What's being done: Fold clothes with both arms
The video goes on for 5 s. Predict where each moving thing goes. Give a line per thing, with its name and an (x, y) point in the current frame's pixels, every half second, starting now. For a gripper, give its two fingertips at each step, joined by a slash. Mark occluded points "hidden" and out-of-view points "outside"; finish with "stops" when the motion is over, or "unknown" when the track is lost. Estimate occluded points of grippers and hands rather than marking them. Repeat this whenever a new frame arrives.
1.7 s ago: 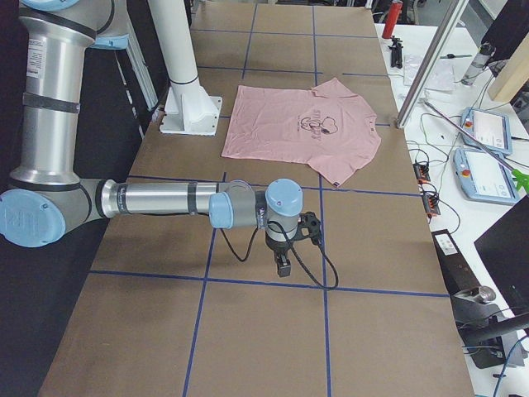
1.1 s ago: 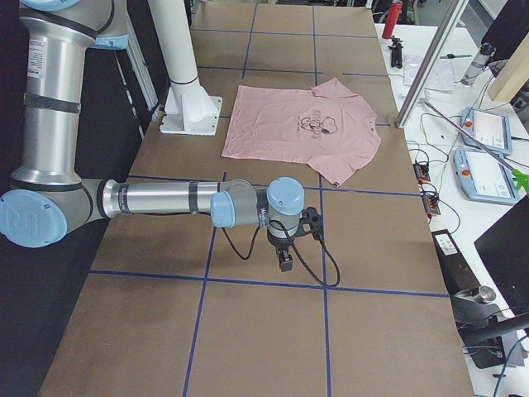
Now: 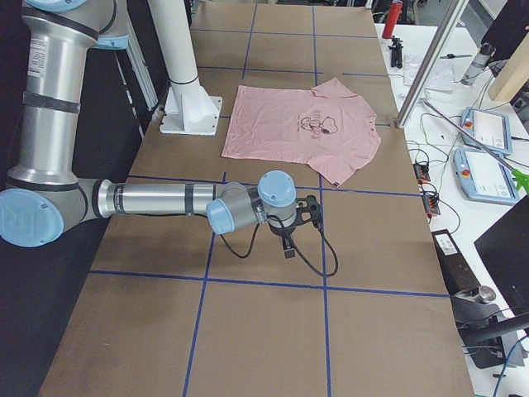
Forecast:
robot's left gripper: outside outside outside outside outside outside outside outside outside outside/(292, 0) (310, 14)/(305, 16)
robot's right gripper: (283, 224)/(290, 250) (320, 178)/(322, 200) (343, 158)/(339, 174) (341, 169)/(336, 182) (340, 176)/(336, 187) (340, 180)/(336, 189) (339, 184)/(338, 185) (341, 165)/(341, 165) (339, 151)/(339, 152) (340, 144)/(338, 151) (333, 130)/(329, 146)

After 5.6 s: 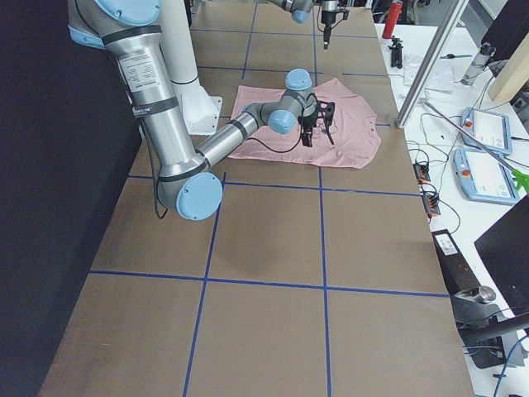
robot's left gripper: (326, 47)/(325, 52) (328, 70)/(328, 76) (330, 76)/(330, 82) (333, 78)/(333, 84) (334, 79)/(334, 83) (338, 82)/(338, 83) (336, 94)/(336, 94) (342, 100)/(342, 101) (335, 97)/(336, 100) (306, 89)/(308, 91) (295, 83)/(297, 84)
robot's right gripper: (314, 128)/(310, 146) (310, 132)/(306, 150) (310, 136)/(306, 154) (310, 137)/(306, 155) (311, 137)/(306, 155) (311, 138)/(306, 156) (312, 140)/(308, 158) (313, 141)/(309, 159) (306, 137)/(301, 155) (273, 125)/(264, 140) (240, 136)/(229, 148)

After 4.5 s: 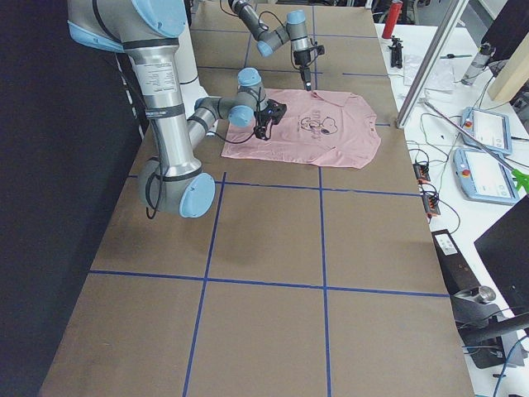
robot's left gripper: (307, 90)/(310, 92) (296, 83)/(297, 84) (295, 83)/(297, 84) (295, 82)/(297, 83) (292, 79)/(295, 80) (269, 83)/(274, 86) (245, 84)/(250, 89) (240, 84)/(245, 90) stops
robot's right gripper: (276, 125)/(267, 140) (242, 135)/(231, 147) (232, 146)/(220, 156) (230, 149)/(220, 158) (225, 153)/(225, 153) (228, 146)/(228, 146) stops

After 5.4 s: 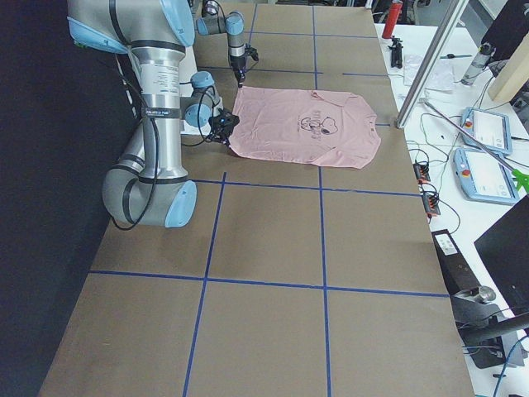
pink T-shirt: (303, 127) (298, 126) (294, 124) (306, 126) (317, 127) (322, 126) stops
robot's left gripper: (240, 89)/(241, 89) (233, 85)/(233, 85) (228, 73)/(228, 73) (273, 77)/(273, 77) (307, 70)/(307, 70) (326, 65)/(326, 65) (336, 74)/(336, 75) (339, 84)/(339, 84) (339, 88)/(340, 89) (338, 86)/(340, 87) (335, 85)/(337, 87)
robot's right gripper: (228, 145)/(228, 145) (224, 144)/(223, 144) (223, 138)/(223, 139) (270, 134)/(270, 134) (315, 136)/(315, 136) (346, 137)/(346, 137) (357, 147)/(357, 147) (351, 155)/(351, 156) (352, 157)/(352, 157) (352, 142)/(349, 149) (315, 142)/(310, 152)

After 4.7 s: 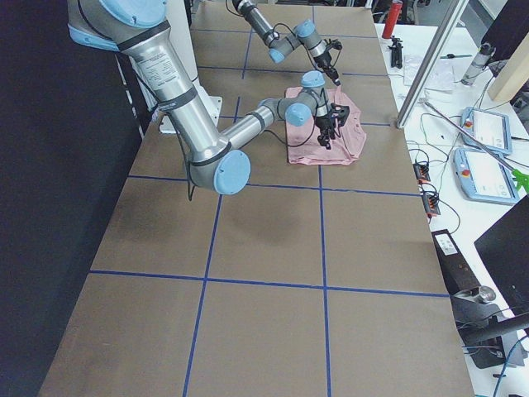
pink T-shirt: (325, 126) (325, 126) (325, 126) (325, 126) (325, 126) (321, 128) (313, 132) (289, 138) (267, 144) stops
robot's left gripper: (336, 85)/(338, 86) (334, 86)/(336, 88) (333, 88)/(335, 89) (331, 89)/(334, 90) (331, 89)/(334, 90) (331, 89)/(333, 90) (331, 89)/(333, 90) (331, 89)/(334, 90) (324, 84)/(327, 85) (297, 86)/(301, 87) (272, 94)/(276, 98)
robot's right gripper: (334, 140)/(330, 149) (304, 147)/(300, 157) (300, 152)/(295, 160) (299, 155)/(295, 162) (297, 157)/(293, 164) (295, 157)/(295, 158) (279, 154)/(279, 154) (239, 150)/(239, 150) (208, 142)/(208, 142) (223, 128)/(216, 137) (243, 122)/(231, 137)

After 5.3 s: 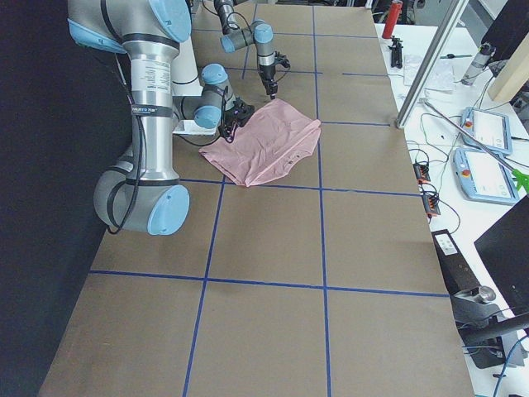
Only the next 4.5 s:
pink T-shirt: (264, 144) (264, 144) (269, 141) (283, 131) (297, 120) (305, 117) stops
robot's left gripper: (269, 96)/(273, 101) (272, 100)/(275, 104) (277, 102)/(277, 102) (293, 93)/(293, 93) (334, 88)/(334, 88) (352, 87)/(353, 87) (342, 81)/(344, 82) stops
robot's right gripper: (244, 124)/(233, 139) (245, 125)/(233, 140) (245, 125)/(233, 141) (245, 124)/(234, 140) (246, 124)/(234, 140) (254, 121)/(242, 136) (262, 116)/(251, 129) (266, 117)/(254, 129) (266, 121)/(256, 132) (265, 124)/(258, 132)

